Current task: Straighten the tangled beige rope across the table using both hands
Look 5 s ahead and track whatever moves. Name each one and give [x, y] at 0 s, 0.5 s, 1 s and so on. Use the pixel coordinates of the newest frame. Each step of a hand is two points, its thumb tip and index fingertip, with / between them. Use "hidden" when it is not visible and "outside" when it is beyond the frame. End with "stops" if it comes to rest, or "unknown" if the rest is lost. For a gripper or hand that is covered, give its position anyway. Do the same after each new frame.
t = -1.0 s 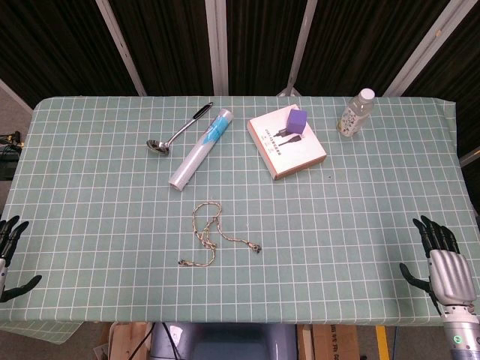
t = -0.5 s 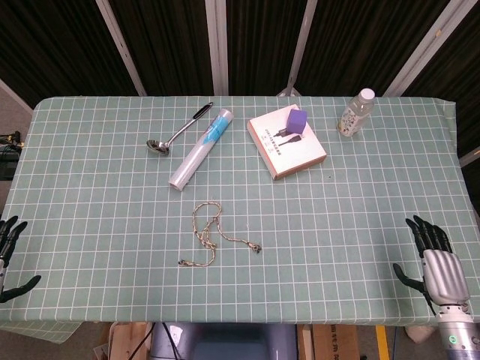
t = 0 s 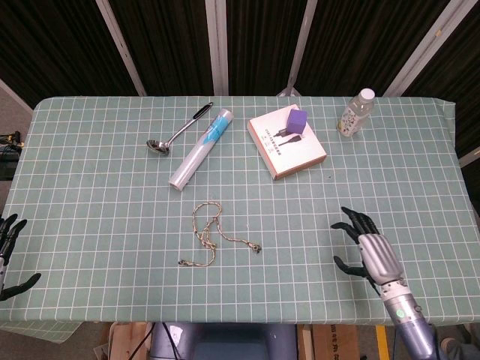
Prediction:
left robot hand: [41, 274]/[26, 220] [41, 273]/[27, 219] [42, 273]/[29, 219] [43, 273]/[30, 219] [44, 273]/[32, 218] [45, 272]/[32, 218] [46, 272]/[33, 218] [63, 272]/[59, 223] [114, 263]/[116, 239] [152, 259]/[156, 245] [173, 261]/[176, 249]
right robot hand: [335, 256]/[331, 227] [287, 257]/[283, 238] [260, 255]/[258, 241] [253, 251]/[252, 240] [251, 250]/[251, 241] [252, 249]/[253, 244] [256, 250]/[257, 246] [265, 245]/[267, 241] [274, 243]/[276, 239] [279, 240]/[281, 237] [279, 240]/[281, 237]

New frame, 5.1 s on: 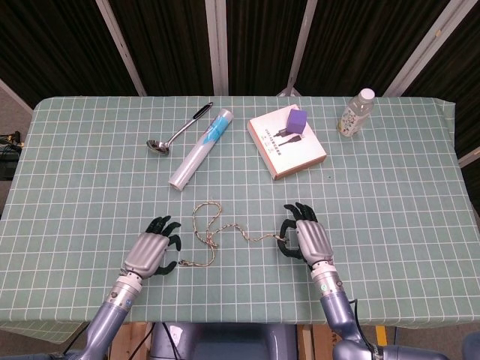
beige braided rope: [221, 236] [221, 236] [223, 235] [223, 235] [223, 234] [219, 229] [211, 224] [206, 226] [216, 226] [226, 230] [235, 231]
left robot hand: [175, 262]/[179, 250] [185, 265]/[188, 255] [193, 264]/[195, 258] [193, 263]/[194, 260] [189, 262]/[190, 259] [162, 244]/[163, 241] [110, 224]/[111, 220] [71, 222]/[71, 218] [72, 225]/[72, 221] [84, 230]/[84, 226] [98, 233]/[98, 229]
right robot hand: [279, 240]/[281, 237] [279, 240]/[281, 237] [280, 239]/[283, 236] [281, 239]/[283, 236] [283, 239]/[286, 236] [294, 233]/[296, 230] [318, 224]/[321, 221] [351, 220]/[354, 217] [372, 222]/[375, 219] [379, 226]/[382, 222] [381, 228]/[384, 225]

